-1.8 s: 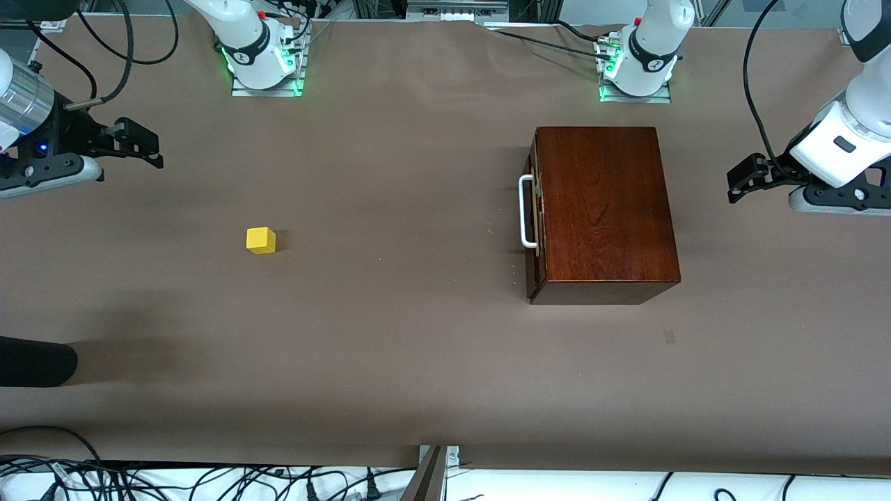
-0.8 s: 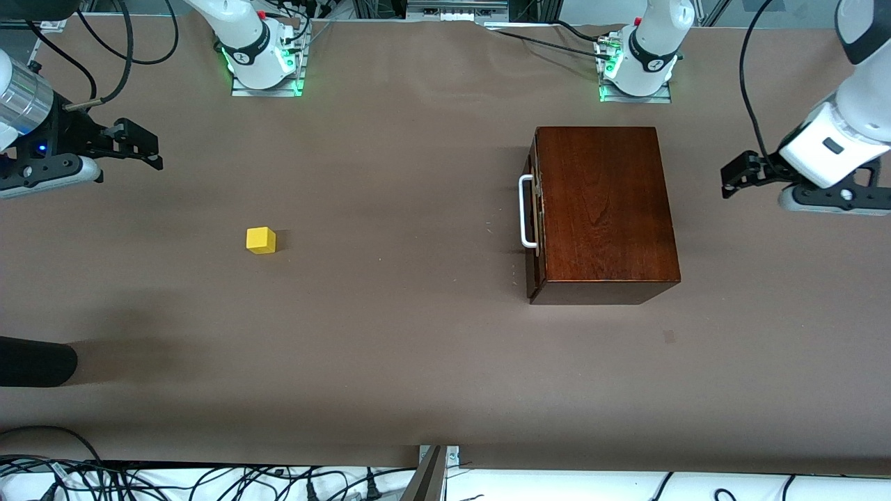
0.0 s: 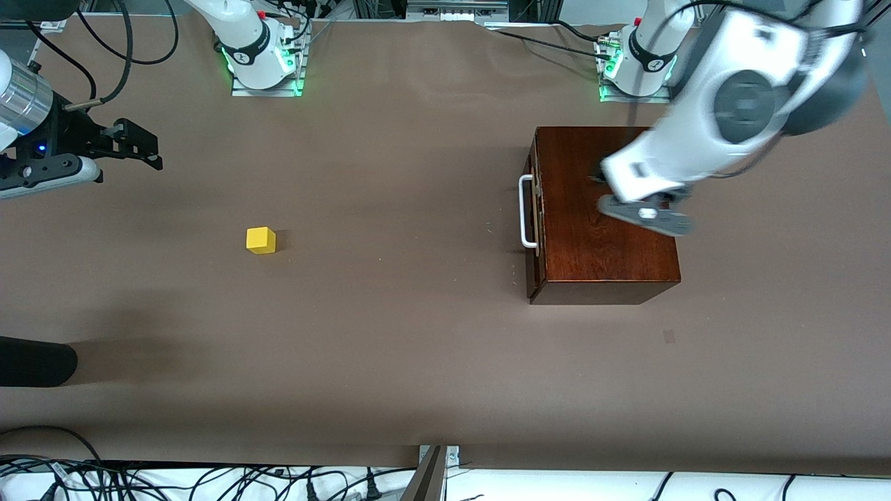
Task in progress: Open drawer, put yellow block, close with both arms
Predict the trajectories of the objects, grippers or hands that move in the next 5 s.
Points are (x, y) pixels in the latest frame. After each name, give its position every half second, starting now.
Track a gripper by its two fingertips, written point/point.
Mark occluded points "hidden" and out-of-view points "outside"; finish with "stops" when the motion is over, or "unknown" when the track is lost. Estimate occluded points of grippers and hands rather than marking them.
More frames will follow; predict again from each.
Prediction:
wooden drawer with white handle: (588, 214) (588, 214) (588, 214) (588, 214) (588, 214) (584, 214) (559, 214) (544, 214) (537, 214) stops
robot's left gripper: (596, 181)/(643, 196) (505, 183)/(550, 191) (478, 208)/(519, 211) (488, 217)/(528, 219) (490, 214)/(528, 216) (487, 214)/(524, 215) (459, 212)/(497, 213) (442, 214)/(480, 215) (434, 209)/(474, 210) (526, 206)/(577, 201) (675, 237)/(733, 230)
robot's right gripper: (104, 177)/(158, 166) (104, 177)/(158, 166) (104, 177)/(158, 166) (104, 177)/(159, 166) (104, 178)/(159, 166) (104, 178)/(158, 167) (103, 180)/(157, 169) (99, 182)/(153, 172) (97, 182)/(151, 173) (113, 185)/(164, 175) (186, 235)/(228, 228)

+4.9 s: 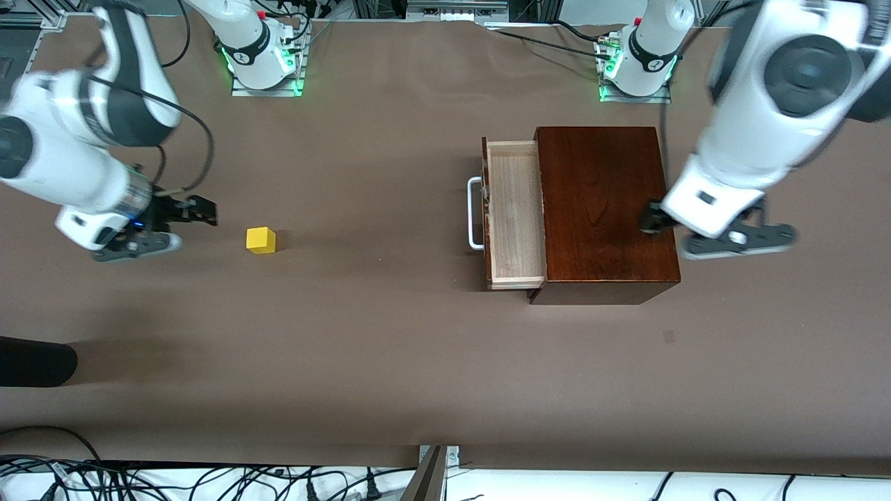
yellow block: (260, 239) (260, 239) (260, 239) (260, 239) (265, 249) (341, 226) (431, 197) (472, 183) (509, 171) (516, 177) (510, 186)
robot's left gripper: (651, 231)/(709, 225) (719, 231)/(773, 228) (721, 198)/(777, 201) (718, 195)/(774, 198) stops
robot's right gripper: (171, 230)/(214, 222) (219, 246)/(257, 241) (231, 247)/(267, 242) (244, 246)/(270, 243) (253, 255)/(275, 251) (289, 250)/(315, 238) (423, 206)/(439, 187) (485, 182)/(491, 162) (510, 186)/(513, 166) (517, 191)/(518, 172) (511, 199)/(511, 181)

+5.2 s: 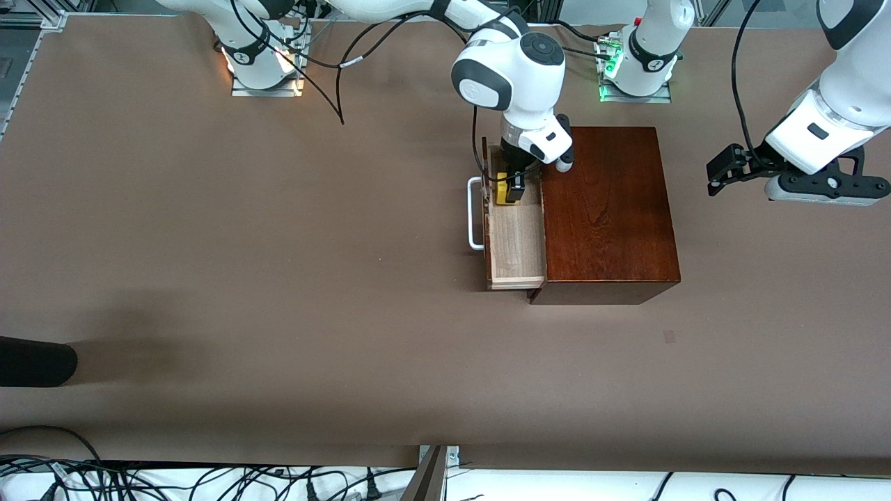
robot's left gripper: (713, 190)/(769, 194) (709, 189)/(765, 194) (708, 189)/(765, 194) (709, 189)/(765, 194) (664, 172)/(719, 186) (560, 159)/(589, 199) (464, 139)/(478, 181) (459, 182)/(455, 222) (470, 188)/(465, 226) (471, 197)/(465, 234) (477, 197)/(469, 233)
robot's right gripper: (510, 201)/(509, 183) (507, 204)/(506, 185) (509, 211)/(507, 179) (482, 226)/(491, 189) (297, 265)/(340, 223) (141, 215)/(197, 185) (116, 191)/(173, 167) (104, 190)/(162, 171) stops

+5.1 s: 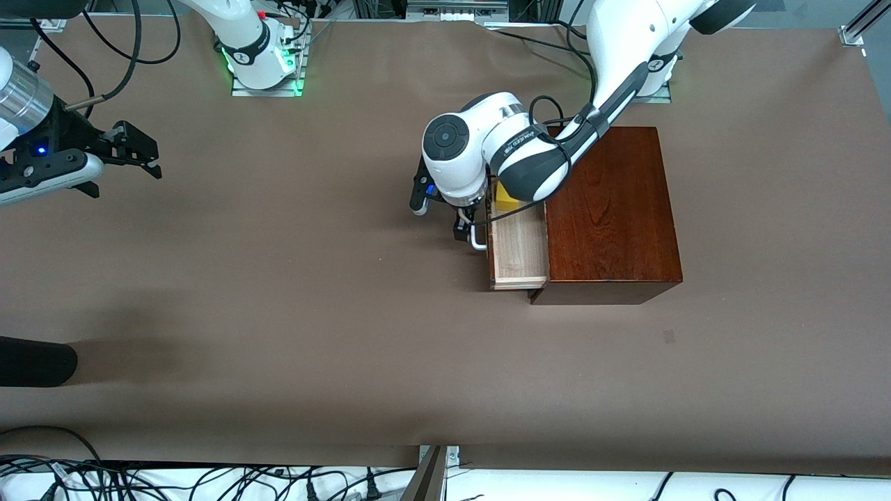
wooden drawer with white handle: (539, 214) (540, 214) (542, 214) (543, 214) (543, 214) (574, 214) (589, 214) stops
robot's left gripper: (478, 196)/(471, 233) (482, 197)/(475, 235) (482, 197)/(475, 235) (482, 197)/(475, 235) (480, 196)/(473, 233) (518, 191)/(514, 231) (541, 193)/(541, 234) (541, 178)/(544, 223) (629, 203)/(659, 247) (700, 227)/(760, 255) (737, 202)/(798, 209)

